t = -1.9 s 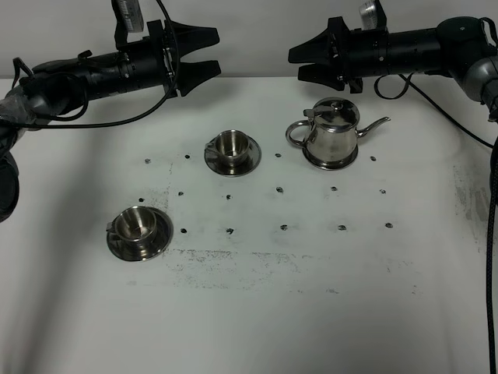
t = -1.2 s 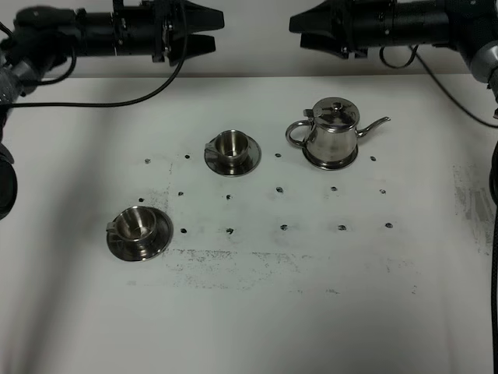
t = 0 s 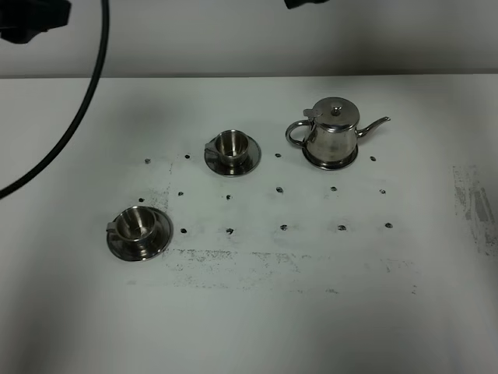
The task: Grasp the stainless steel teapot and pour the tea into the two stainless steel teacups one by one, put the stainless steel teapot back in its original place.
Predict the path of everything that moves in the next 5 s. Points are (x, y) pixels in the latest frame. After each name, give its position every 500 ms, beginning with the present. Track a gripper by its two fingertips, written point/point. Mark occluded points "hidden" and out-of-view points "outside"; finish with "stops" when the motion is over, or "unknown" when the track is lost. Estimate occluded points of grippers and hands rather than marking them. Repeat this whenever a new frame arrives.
right gripper: (287, 2)/(313, 0) (328, 50)/(344, 56) (316, 88)/(333, 95) (274, 114)/(292, 113) (246, 145)/(263, 141) (237, 135)/(255, 130) (235, 131)/(253, 125) (241, 133)/(257, 126) (246, 136)/(261, 127) (255, 144)/(270, 133) (261, 157)/(279, 149)

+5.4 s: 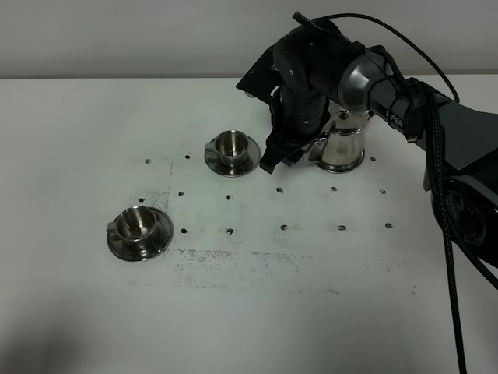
right gripper: (266, 168)/(286, 161) (268, 164)/(290, 160) (254, 166)/(273, 162) (254, 171)/(276, 164) (270, 179)/(293, 174) (289, 185)/(313, 183) (307, 186)/(333, 186) (303, 161)/(329, 165) (314, 138)/(340, 145) (328, 132)/(353, 141) (328, 140)/(352, 150)

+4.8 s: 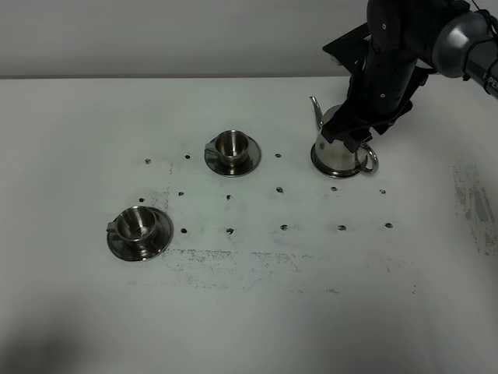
stainless steel teapot: (342, 139) (342, 139) (339, 138) (334, 138) (338, 125) (302, 125) (234, 141) (216, 166) (197, 190) stops
right gripper: (326, 138)/(351, 148) (330, 143)/(354, 153) (333, 146)/(355, 152) (333, 148)/(354, 151) (338, 132)/(359, 135) (311, 142)/(328, 140) (272, 166)/(277, 154) (257, 191)/(260, 177) (243, 216)/(243, 199) (244, 223)/(244, 206) (244, 222)/(243, 205)

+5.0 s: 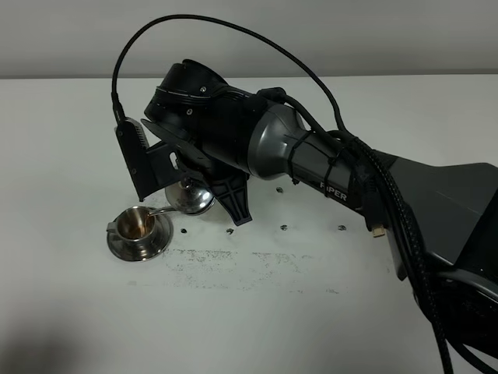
stainless steel teapot: (198, 192) (191, 190) (188, 187) (185, 186) (185, 183) (185, 181) (186, 180) (186, 178) (187, 177) (186, 179) (185, 182)
right gripper: (244, 222)/(243, 205) (237, 221)/(236, 204) (235, 219)/(234, 202) (234, 221)/(233, 203) (234, 219)/(234, 201) (235, 217)/(234, 199) (236, 216)/(235, 198) (236, 215)/(235, 197) (237, 213)/(236, 196) (235, 217)/(235, 198) (233, 220)/(234, 201)

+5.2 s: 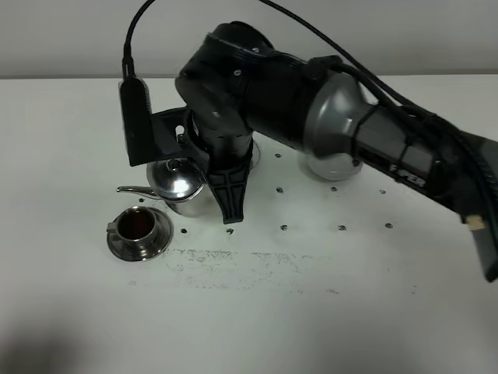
stainless steel teapot: (184, 183) (189, 228) (195, 248) (221, 217) (252, 174) (284, 130) (287, 124) (285, 118) (286, 112) (288, 106) (288, 102)
right gripper: (233, 221)/(234, 203) (224, 281)/(231, 258) (224, 301)/(233, 278) (252, 261)/(258, 241) (288, 206)/(291, 190) (323, 152)/(323, 140) (327, 148)/(326, 135) (327, 143)/(325, 130) (330, 137)/(328, 124) (333, 130)/(330, 118) (335, 126)/(331, 114)

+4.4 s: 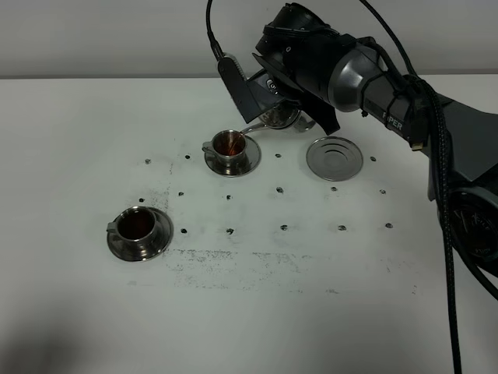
stainless steel teapot: (288, 107) (288, 103) (287, 102) (285, 101) (285, 105) (285, 109) (282, 127) (277, 153) (285, 158) (322, 118) (332, 125)
right gripper: (333, 131)/(330, 118) (335, 127)/(331, 114) (334, 125)/(330, 113) (333, 124)/(329, 112) (332, 128)/(329, 116) (330, 134)/(328, 121) (315, 154)/(319, 142) (291, 183)/(306, 172) (284, 191)/(307, 182) (320, 150)/(343, 144) (326, 152)/(349, 149)

